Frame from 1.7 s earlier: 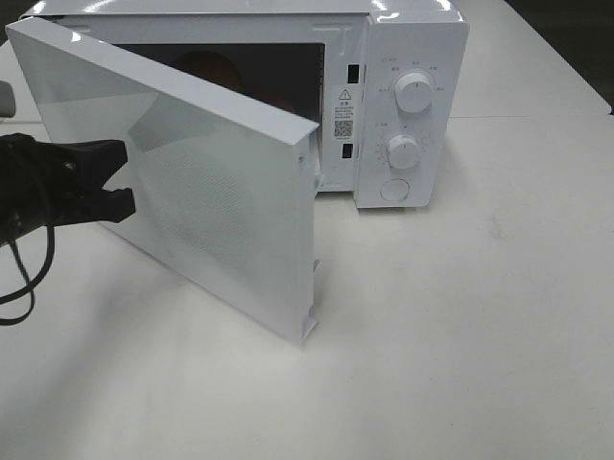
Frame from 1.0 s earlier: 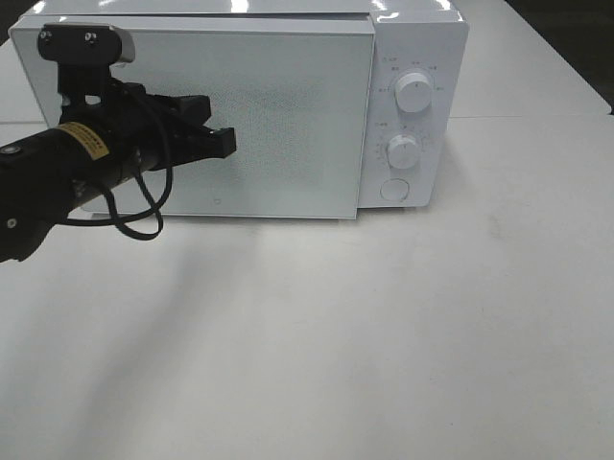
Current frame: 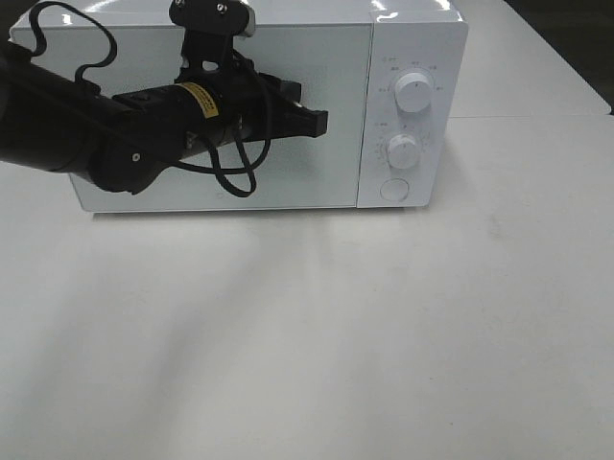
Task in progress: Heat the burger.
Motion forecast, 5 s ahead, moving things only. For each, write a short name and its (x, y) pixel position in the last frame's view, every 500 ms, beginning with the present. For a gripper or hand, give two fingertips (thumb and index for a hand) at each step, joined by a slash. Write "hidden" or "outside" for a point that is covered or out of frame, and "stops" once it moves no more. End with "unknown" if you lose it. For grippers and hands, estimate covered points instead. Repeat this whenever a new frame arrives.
left gripper: (295, 88)/(299, 93) (267, 150)/(273, 155) (204, 199)/(211, 204) (135, 216)/(143, 221) outside outside outside outside outside outside outside

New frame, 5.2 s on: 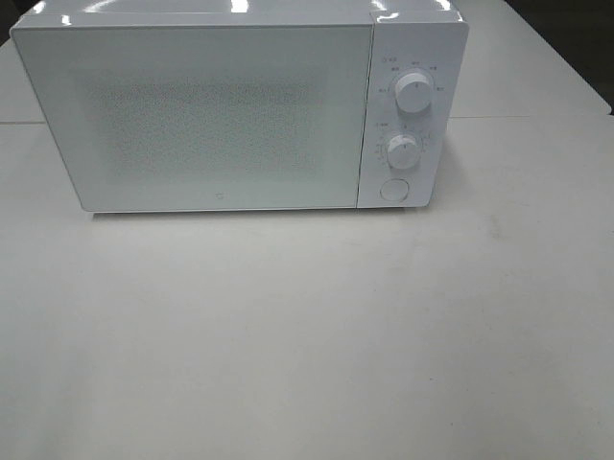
right gripper: outside outside outside (560, 104)/(565, 92) (523, 105)/(529, 93) (499, 127)/(505, 117) (464, 137)/(471, 128) (433, 156)/(441, 149) (408, 179)/(416, 173) (393, 170)/(411, 167) (379, 156)/(412, 156)

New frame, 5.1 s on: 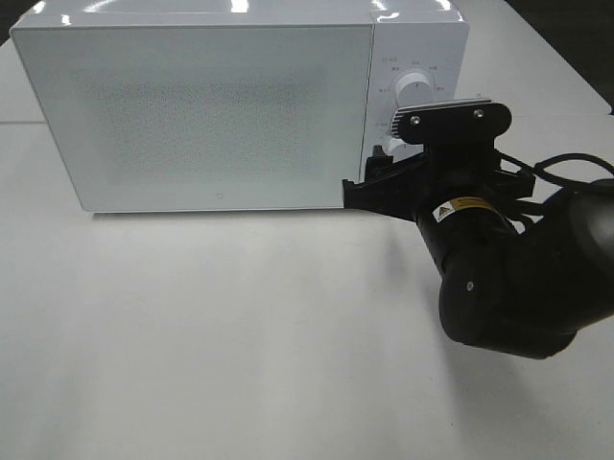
right gripper: (376, 153)/(413, 153) (366, 142)/(432, 144) (375, 134)/(433, 136) (370, 149)/(429, 150) (372, 146)/(426, 150) (380, 145)/(423, 153) (388, 144)/(419, 157) (396, 142)/(413, 161) (404, 139)/(404, 164) (407, 138)/(400, 166) (404, 135)/(398, 168)

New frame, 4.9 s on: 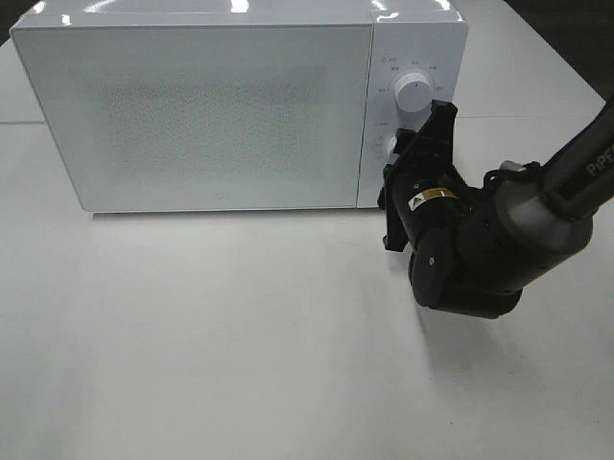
right gripper: (405, 137)/(397, 167) (402, 125)/(399, 173) (377, 161)/(386, 184) (392, 192)/(401, 197) (457, 192)/(467, 185) (547, 231)/(559, 220) outside outside outside outside outside

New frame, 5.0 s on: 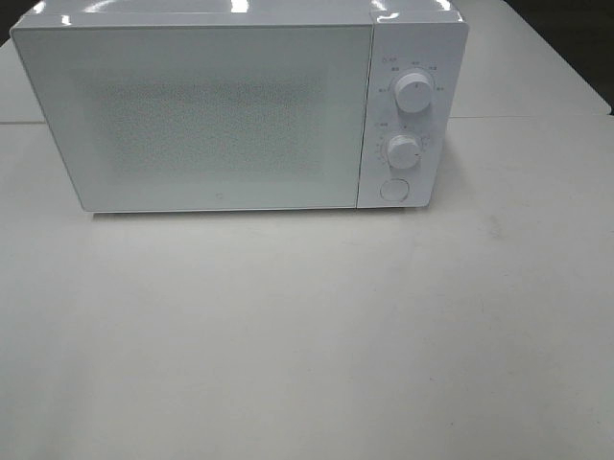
right gripper: outside outside (586, 107)/(592, 94) (537, 138)/(543, 127) (488, 169)/(494, 160) (438, 199)/(445, 193) (414, 195)/(421, 189) (420, 190)/(422, 193) (425, 199)/(424, 207) (416, 217)/(416, 225) (406, 214)/(406, 221)

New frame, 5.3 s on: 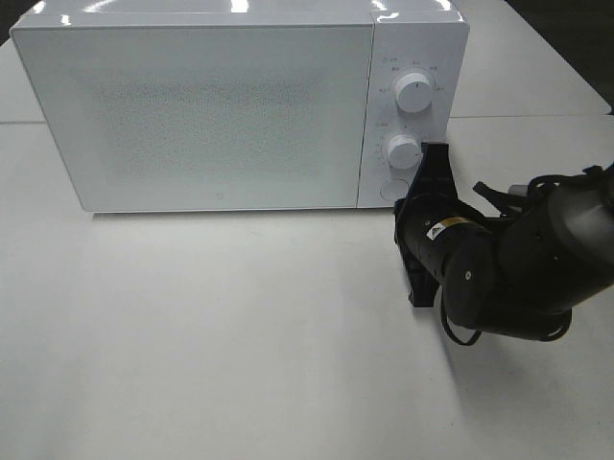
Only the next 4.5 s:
white microwave door: (205, 117) (205, 117) (205, 117) (205, 117) (201, 129) (172, 160) (131, 198) (108, 218) stops
right gripper: (399, 202)/(399, 209) (395, 194)/(395, 201) (392, 187)/(392, 194) (391, 186)/(391, 193) (391, 186)/(391, 192) (391, 183)/(391, 190) (391, 180)/(391, 187) (389, 184)/(389, 191) (381, 195)/(383, 202) (375, 201)/(379, 208)
human hand: outside outside outside (487, 11)/(468, 10) (524, 24)/(497, 26) (551, 46)/(516, 43) (564, 70)/(523, 58) (583, 102)/(552, 89) (597, 125)/(581, 116) outside

